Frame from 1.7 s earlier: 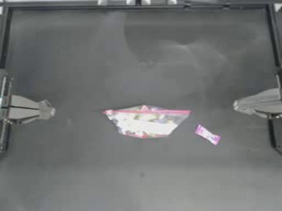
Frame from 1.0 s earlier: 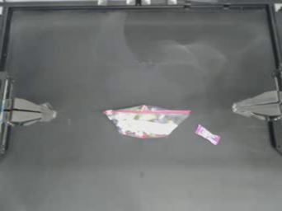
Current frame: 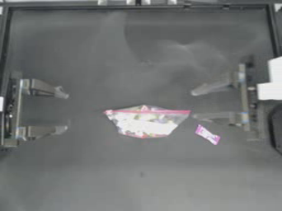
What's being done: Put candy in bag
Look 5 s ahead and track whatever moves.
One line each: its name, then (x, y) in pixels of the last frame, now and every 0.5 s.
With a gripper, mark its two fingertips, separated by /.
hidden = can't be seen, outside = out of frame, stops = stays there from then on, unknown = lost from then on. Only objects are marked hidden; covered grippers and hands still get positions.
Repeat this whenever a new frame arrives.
left gripper: (69, 96)/(67, 128) (72, 94)/(72, 124) (76, 93)/(78, 121) (82, 93)/(84, 120) (85, 94)/(87, 121) (88, 95)/(90, 120) (89, 95)/(92, 121) stops
right gripper: (191, 93)/(193, 116) (163, 94)/(164, 115) (138, 95)/(138, 115) (121, 96)/(122, 116) (112, 100)/(114, 118) (108, 102)/(110, 120) (108, 105)/(110, 121) (109, 106)/(110, 119) (109, 107)/(110, 118) (109, 108)/(109, 116) (108, 110)/(109, 115)

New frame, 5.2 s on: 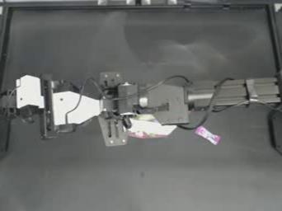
left gripper: (90, 95)/(92, 121) (90, 95)/(92, 121) (90, 95)/(92, 121) (97, 96)/(99, 122) (103, 98)/(105, 123) (104, 98)/(106, 124) (104, 98)/(106, 124) (105, 99)/(107, 124) (106, 104)/(107, 122) (107, 111)/(107, 118) (107, 114)/(107, 116)

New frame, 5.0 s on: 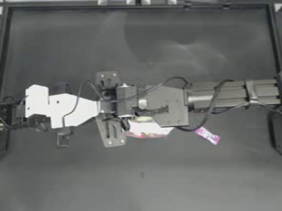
right gripper: (108, 113)/(109, 116) (108, 113)/(109, 116) (109, 113)/(110, 116) (111, 113)/(111, 117) (114, 114)/(114, 118) (117, 115)/(118, 119) (122, 116)/(122, 119) (129, 116)/(129, 119) (138, 115)/(138, 118) (148, 115)/(148, 118) (158, 115)/(158, 118)

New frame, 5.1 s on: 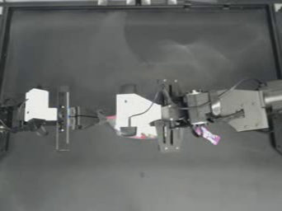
left gripper: (107, 117)/(107, 119) (107, 117)/(107, 119) (107, 117)/(107, 119) (107, 117)/(107, 119) (107, 117)/(107, 119) (107, 117)/(107, 119) (107, 117)/(107, 119) (108, 117)/(108, 120) (110, 118)/(110, 120) (113, 118)/(113, 120) (116, 119)/(116, 121)
right gripper: (159, 115)/(159, 118) (170, 115)/(170, 118) (177, 114)/(177, 117) (181, 114)/(181, 117) (185, 114)/(185, 117) (188, 114)/(188, 117) (188, 114)/(188, 117) (184, 114)/(184, 117) (180, 114)/(180, 117) (177, 115)/(177, 118) (175, 117)/(175, 120)

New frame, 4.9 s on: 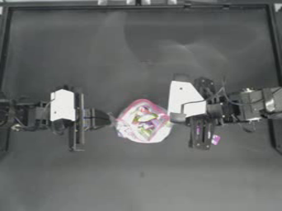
left gripper: (116, 118)/(116, 121) (117, 121)/(117, 123) (122, 122)/(122, 125) (122, 123)/(122, 125) (122, 123)/(122, 125) (125, 124)/(125, 127) stops
right gripper: (175, 117)/(175, 120) (172, 120)/(172, 123) (175, 122)/(175, 125) (173, 123)/(173, 126) (172, 124)/(172, 127) (172, 124)/(172, 127) (172, 123)/(172, 127) (173, 120)/(172, 130) (174, 115)/(170, 135) (183, 110)/(177, 133) (196, 110)/(189, 132)

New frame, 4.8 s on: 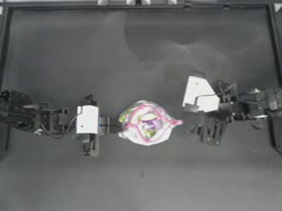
purple and white wrapped candy: hidden hidden (208, 135) (208, 135) (207, 135) (207, 134) (207, 133) (205, 126) (192, 113) (174, 117) (163, 122)
right gripper: (193, 108)/(187, 131) (200, 114)/(193, 135) (206, 120)/(198, 138) (206, 125)/(199, 139) (206, 129)/(202, 139) (207, 130)/(204, 138) (209, 131)/(206, 137) (206, 124)/(204, 130) (190, 111)/(189, 116) (176, 114)/(174, 120) (165, 120)/(163, 125)

